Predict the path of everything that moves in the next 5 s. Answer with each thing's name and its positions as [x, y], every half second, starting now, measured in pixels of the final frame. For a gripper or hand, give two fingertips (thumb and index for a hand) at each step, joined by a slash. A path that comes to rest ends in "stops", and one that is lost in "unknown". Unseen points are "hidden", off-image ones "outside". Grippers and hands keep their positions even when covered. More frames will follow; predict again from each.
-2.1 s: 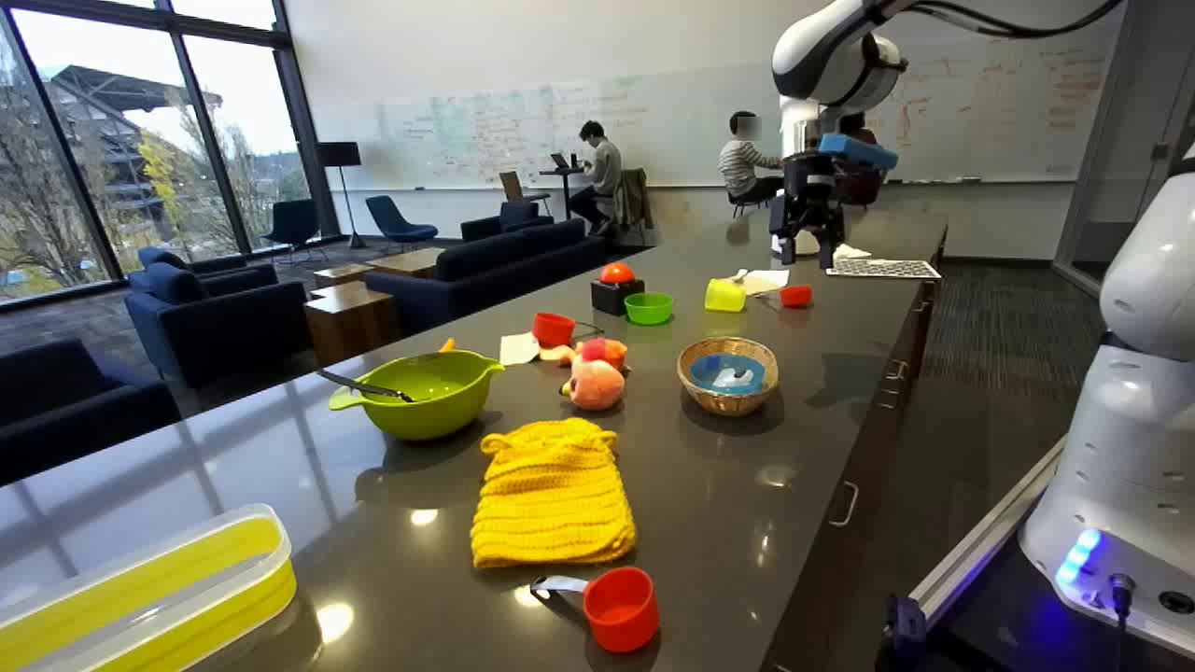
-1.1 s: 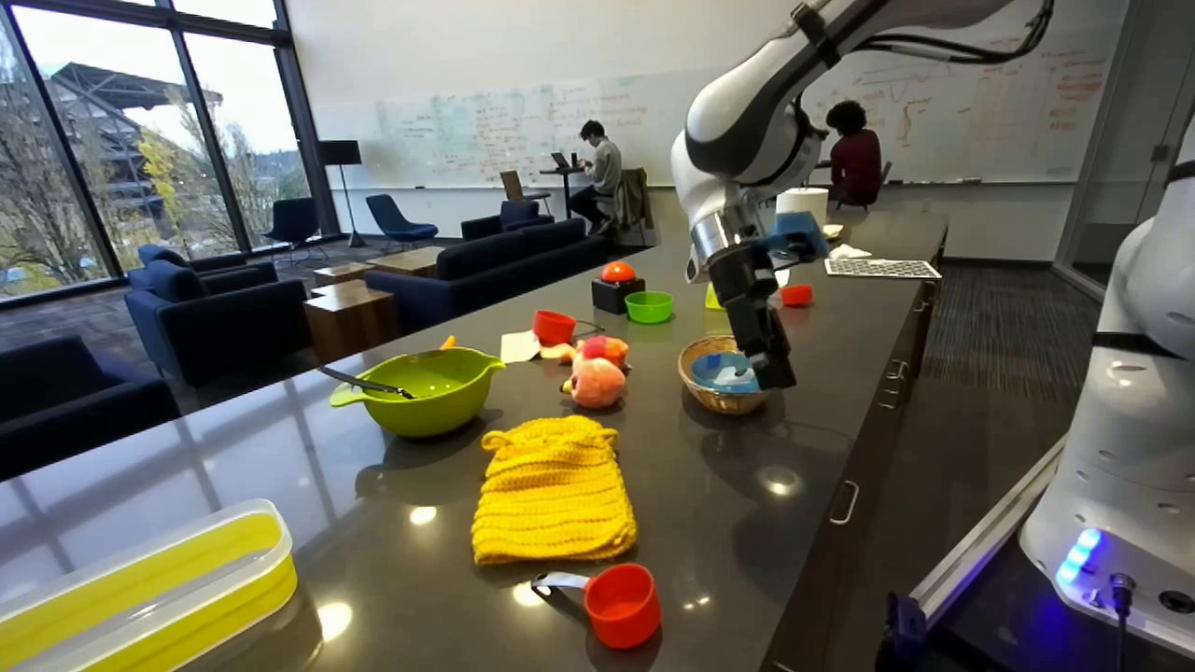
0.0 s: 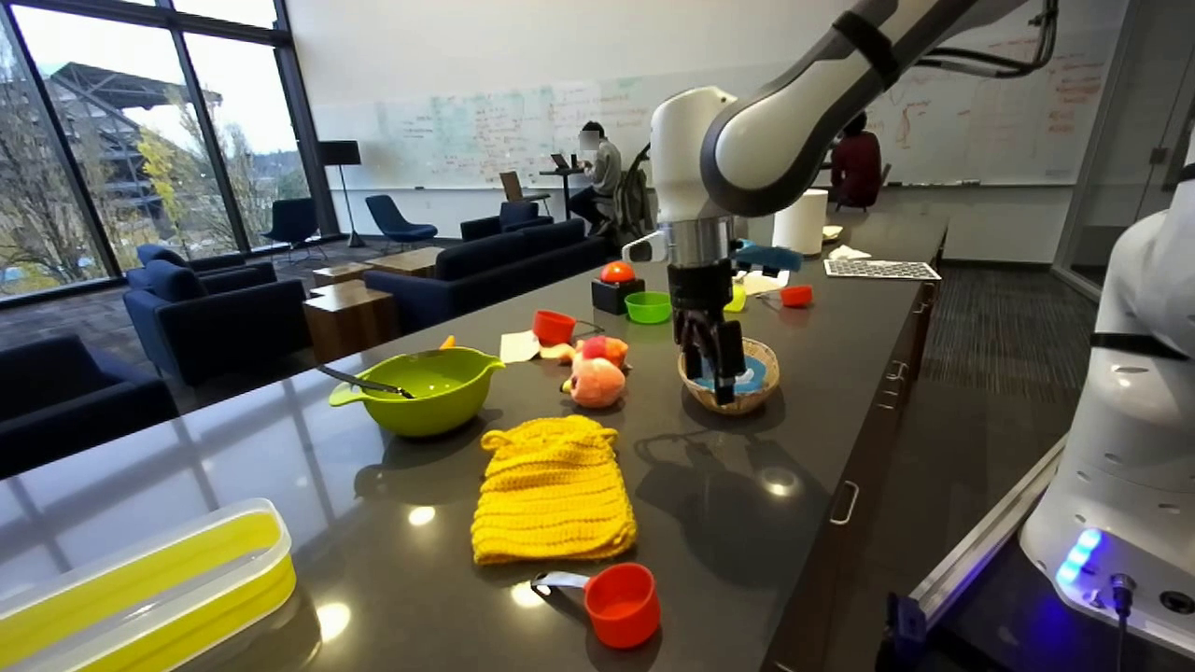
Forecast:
gripper: [695, 381]/[724, 404] [694, 382]/[724, 405] [630, 374]/[662, 412] [552, 331]/[590, 379] [463, 339]/[493, 387] [428, 402]/[453, 446] [407, 362]/[433, 411] [394, 288]/[413, 340] [472, 294]/[473, 329] [476, 369]/[472, 398] [486, 415]/[484, 444]

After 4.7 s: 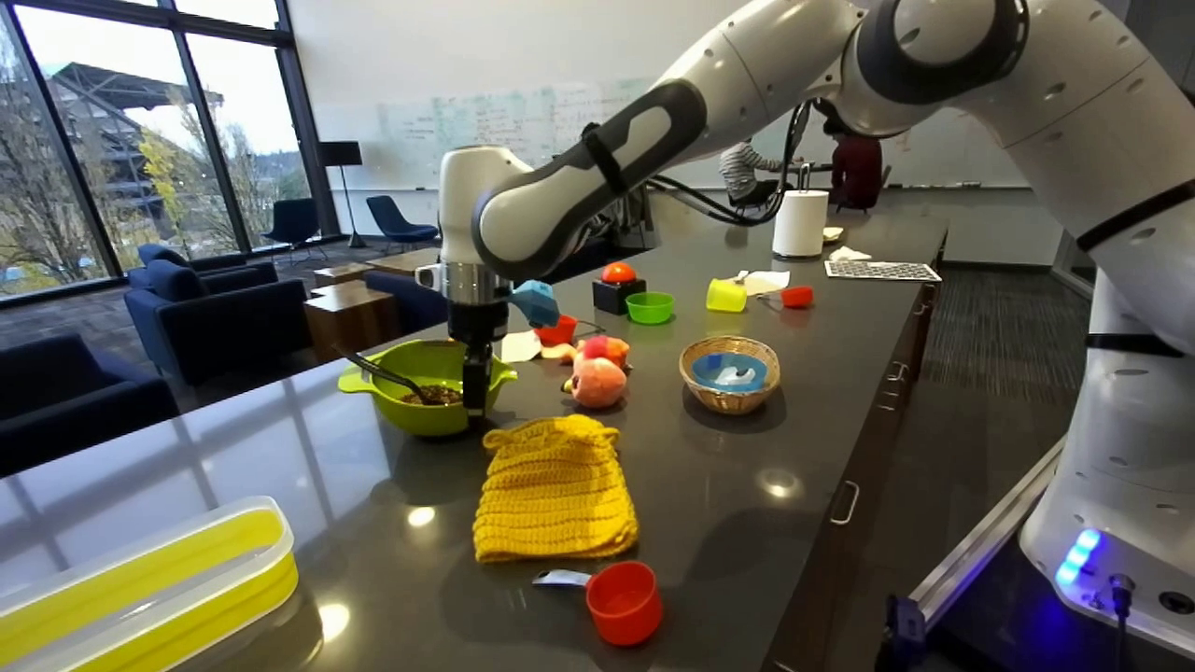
large green mixing bowl: [429, 388] [439, 381] [445, 382] [454, 378] [499, 366] [537, 360] [548, 359] [574, 352] [588, 361] [584, 383] [588, 383]
black slotted spoon: [392, 377] [394, 376] [397, 388] [405, 386] [451, 366] [489, 351] [503, 345] [533, 337] [549, 348] [547, 373] [551, 371]
pink and orange plush toy: [592, 371] [592, 371] [592, 371] [592, 371] [594, 371] [596, 371] [602, 370] [622, 367] [638, 364] stops
human hand on the left: outside outside outside outside outside outside outside outside outside [1026, 179]/[1016, 190] [937, 240]/[916, 241]
gripper: [481, 398]/[477, 427] [485, 421]/[484, 446] [473, 421]/[473, 430] [468, 403]/[468, 405] [505, 375]/[506, 377] [545, 379]/[545, 380] [551, 371]/[552, 373] [579, 366]/[580, 367] [598, 367]/[598, 368] [597, 407]/[597, 408] [603, 415]/[607, 421]

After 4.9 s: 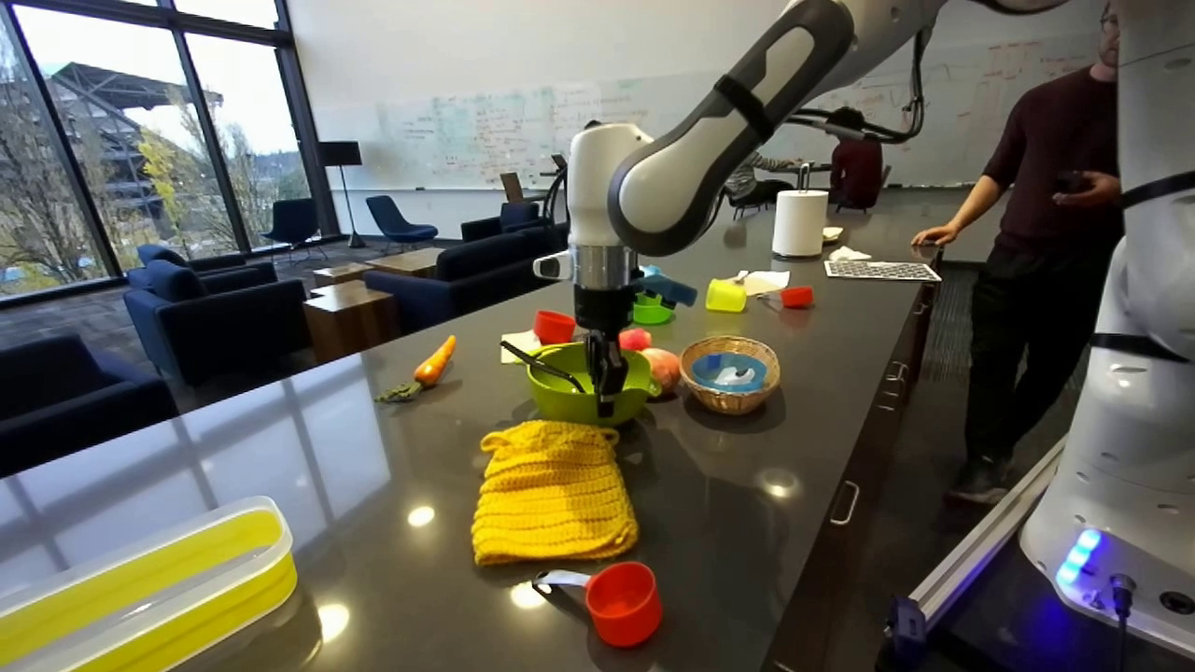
human hand on the left: [935, 245]/[913, 245] [949, 209]/[932, 215] [1001, 148]/[995, 155] [1102, 54]/[1111, 46] [1100, 81]/[1108, 70] [1111, 181]/[1125, 179] [1061, 209]/[1063, 214] [955, 230]/[944, 237] [915, 239]/[898, 243] stops
human hand on the right: [1083, 175]/[1055, 198] [1083, 183]/[1057, 206] [1088, 189]/[1066, 213] [1100, 189]/[1085, 213] outside [1055, 259]/[1048, 275] outside outside outside outside outside
gripper: [602, 412]/[605, 417] [607, 419]/[619, 438] [579, 395]/[596, 425] [555, 330]/[576, 369] [557, 305]/[568, 344] [499, 331]/[502, 366] [501, 315]/[501, 349] [511, 321]/[505, 353] [507, 343]/[497, 373] [501, 352]/[493, 370] [498, 360]/[495, 367]

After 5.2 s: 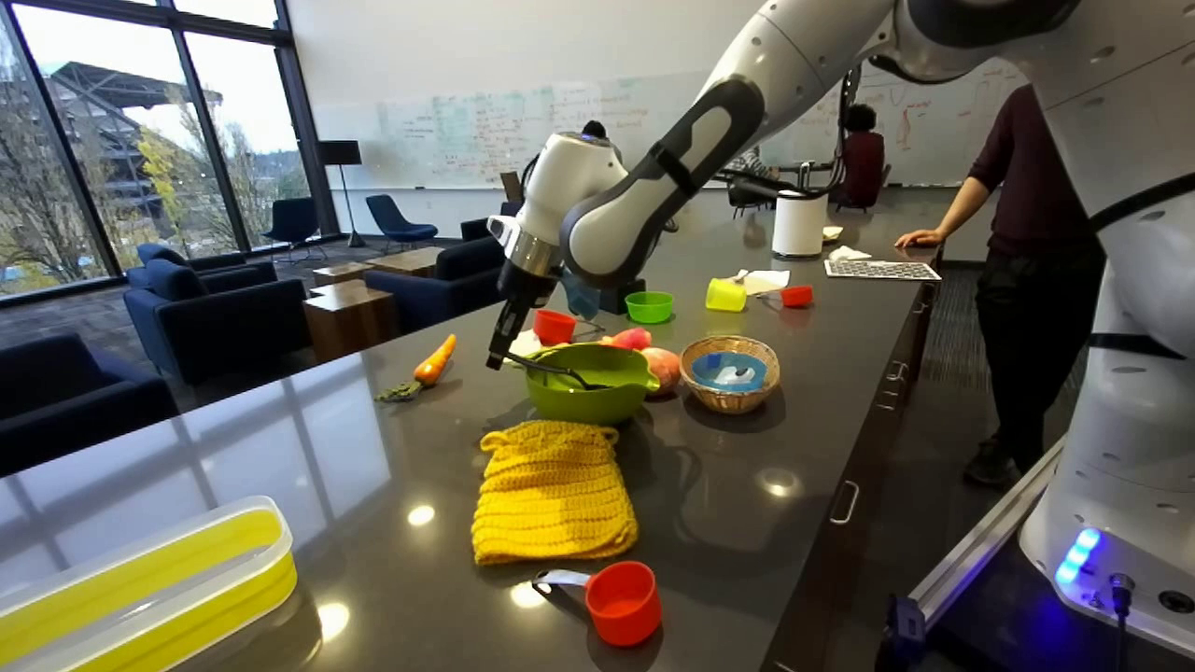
large green mixing bowl: [588, 383] [588, 383] [588, 383] [588, 383] [603, 379] [615, 374] [613, 375] [609, 377] [606, 379] stops
black slotted spoon: [555, 373] [534, 371] [551, 352] [554, 335] [609, 342] [628, 354] [621, 355] [613, 355] [601, 357] [589, 360] [577, 362]
gripper: [496, 361]/[493, 368] [466, 369]/[464, 376] [482, 333]/[481, 340] [483, 298]/[485, 302] [569, 297]/[574, 299] [595, 300]/[603, 300] [578, 300]/[586, 301] [569, 310]/[576, 311] [555, 312]/[562, 313] [537, 316]/[544, 317] [519, 345]/[525, 346]

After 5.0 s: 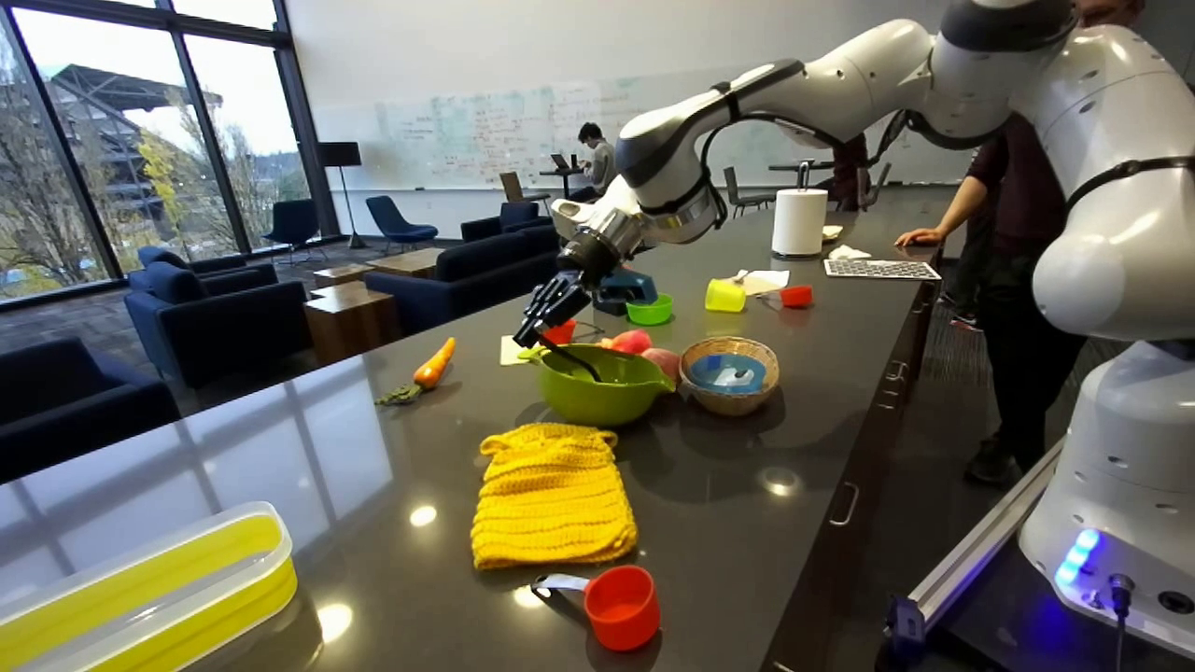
black slotted spoon: [577, 362] [562, 368] [568, 373] [586, 386] [586, 386] [586, 386] [586, 386] [586, 386] [580, 381] [573, 375] [565, 369]
gripper: [519, 345]/[525, 346] [500, 357]/[508, 358] [502, 363]/[513, 360] [520, 314]/[529, 311] [535, 302]/[543, 299] [561, 350]/[569, 350] [577, 401]/[581, 413] [581, 399]/[583, 416] [576, 403]/[577, 414] [571, 399]/[571, 403] [571, 398]/[571, 402]

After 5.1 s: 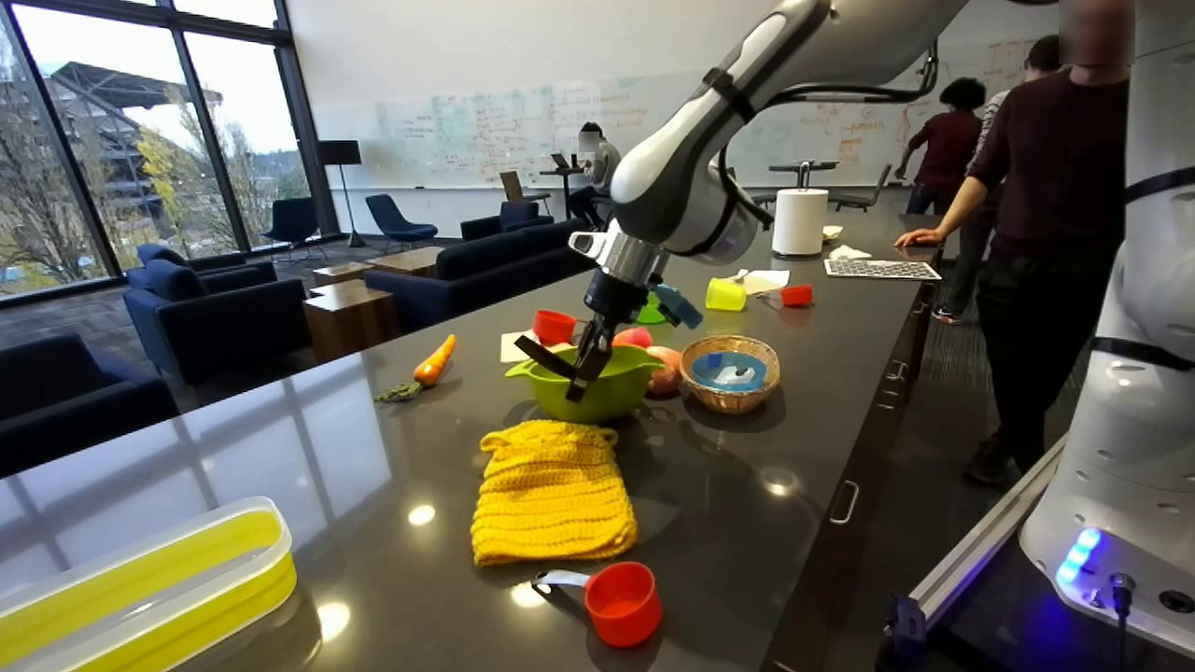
gripper: [572, 398]/[572, 403] [578, 394]/[580, 410] [572, 383]/[579, 411] [560, 370]/[576, 409] [550, 342]/[561, 382] [543, 326]/[548, 364] [556, 311]/[550, 344] [559, 332]/[544, 359] [563, 343]/[543, 365] [563, 345]/[539, 363] [560, 362]/[536, 379]

